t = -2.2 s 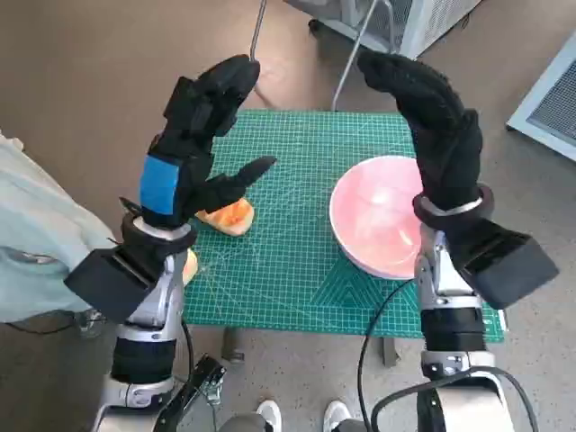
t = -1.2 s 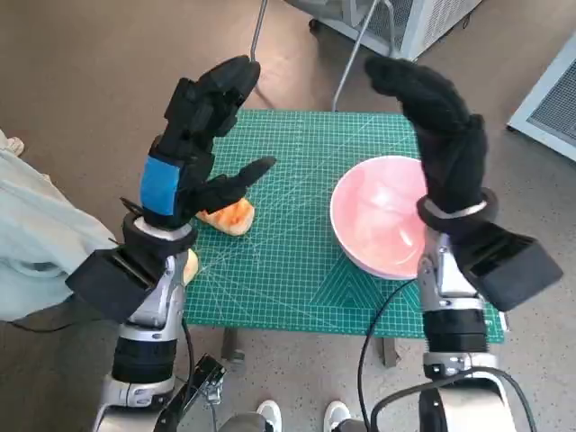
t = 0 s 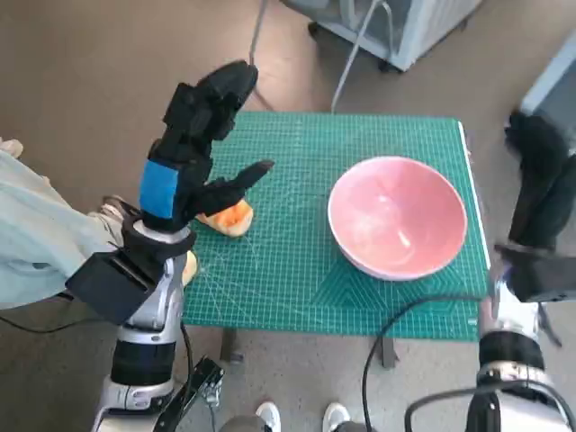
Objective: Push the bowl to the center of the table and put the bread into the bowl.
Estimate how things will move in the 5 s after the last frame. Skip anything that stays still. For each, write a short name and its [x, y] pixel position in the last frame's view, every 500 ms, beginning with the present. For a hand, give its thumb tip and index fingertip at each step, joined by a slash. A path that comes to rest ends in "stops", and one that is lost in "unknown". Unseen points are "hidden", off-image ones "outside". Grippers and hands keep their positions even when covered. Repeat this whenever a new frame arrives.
pink bowl: [400, 217] [391, 218] [383, 218] [371, 217] [345, 208] [331, 203] stops
left robot hand: [272, 164]/[255, 68] [268, 164]/[251, 71] [263, 165]/[247, 74] [258, 167]/[241, 77] [246, 175]/[229, 86] [240, 182]/[222, 95] [213, 197]/[197, 107] [185, 207]/[182, 119] [173, 209]/[190, 129] [188, 212]/[219, 145] [194, 217]/[228, 161]
right robot hand: [574, 158]/[516, 117] [544, 165]/[493, 134] [514, 171]/[471, 150] [487, 172]/[449, 160] [471, 151]/[432, 139] [458, 136]/[418, 123] [461, 107]/[417, 91] [465, 94]/[390, 65] [463, 101]/[347, 57] [459, 114]/[336, 65] [466, 128]/[342, 72]

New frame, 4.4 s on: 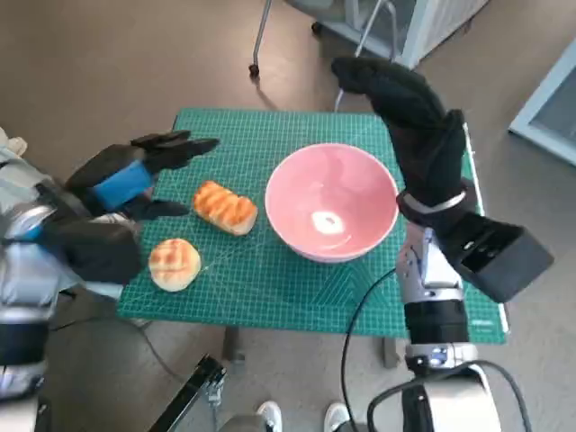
long striped bread: [222, 208] [222, 208] [222, 208] [222, 208] [222, 208] [216, 212] [201, 146] [266, 148] [319, 155] [325, 176] [331, 197]
left robot hand: [187, 211]/[217, 142] [193, 216]/[226, 158] [198, 221]/[236, 173] [203, 227]/[245, 189] [207, 227]/[244, 193] [203, 229]/[237, 200] [183, 167]/[221, 123] [249, 168]/[291, 128] [299, 172]/[346, 133] [287, 189]/[339, 143] [276, 205]/[331, 153]
right robot hand: [457, 112]/[335, 64] [465, 125]/[341, 71] [472, 139]/[347, 78] [480, 153]/[354, 85] [481, 154]/[354, 85] [482, 155]/[356, 85] [486, 154]/[357, 85] [487, 155]/[358, 85] [489, 156]/[360, 86] [492, 159]/[365, 87] [496, 163]/[370, 88]

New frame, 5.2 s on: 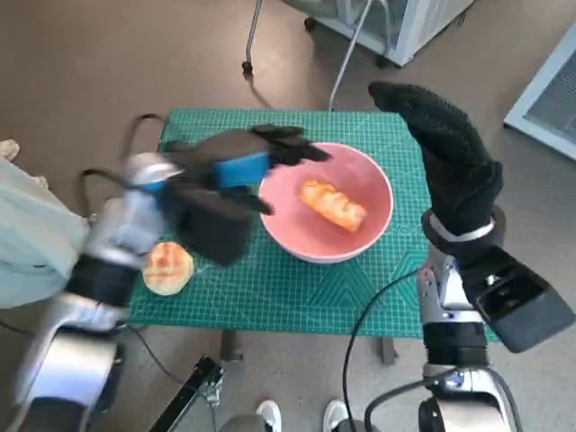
long striped bread: [333, 205] [332, 214] [330, 219] stops
round bread bun: [172, 265] [172, 265] [172, 265] [172, 265] [172, 257] [174, 239] [183, 206] [234, 135] [310, 151] [322, 182] [343, 194]
left robot hand: [271, 212]/[328, 158] [192, 237]/[244, 176] [142, 261]/[191, 196] [146, 280]/[195, 222] [158, 283]/[206, 235] [162, 264]/[209, 224] [173, 231]/[219, 196] [225, 165]/[273, 124] [301, 179]/[348, 146] [310, 204]/[363, 163] [319, 198]/[370, 139]
right robot hand: [498, 164]/[372, 88] [489, 160]/[362, 89] [482, 156]/[355, 90] [480, 153]/[352, 91] [480, 154]/[351, 93] [485, 155]/[354, 92] [487, 155]/[355, 92] [484, 151]/[352, 93] [490, 152]/[356, 91] [498, 156]/[363, 90] [506, 156]/[372, 87]

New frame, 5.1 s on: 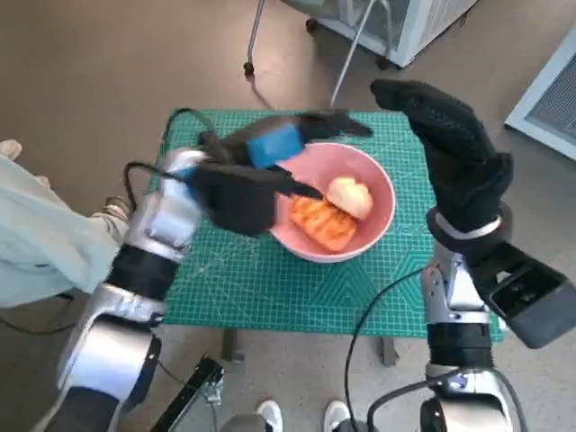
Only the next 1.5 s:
left robot hand: [321, 195]/[371, 132] [306, 164]/[317, 78] [286, 141]/[271, 40] [271, 135]/[251, 32]
right robot hand: [508, 156]/[373, 86] [515, 136]/[384, 64] [523, 114]/[392, 42] [528, 98]/[393, 29]

